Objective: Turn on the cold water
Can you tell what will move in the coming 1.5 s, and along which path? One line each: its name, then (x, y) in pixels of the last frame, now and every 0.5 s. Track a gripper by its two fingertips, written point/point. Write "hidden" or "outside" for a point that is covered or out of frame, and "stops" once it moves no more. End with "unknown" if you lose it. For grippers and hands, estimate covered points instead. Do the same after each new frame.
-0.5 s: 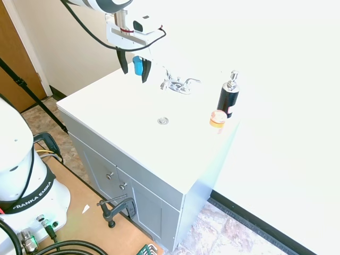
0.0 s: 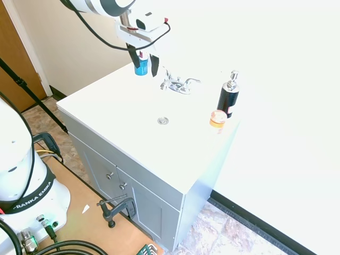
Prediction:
gripper: (159, 66)/(145, 59) (188, 60)/(174, 55) (205, 66)/(192, 62) (212, 78)/(199, 75)

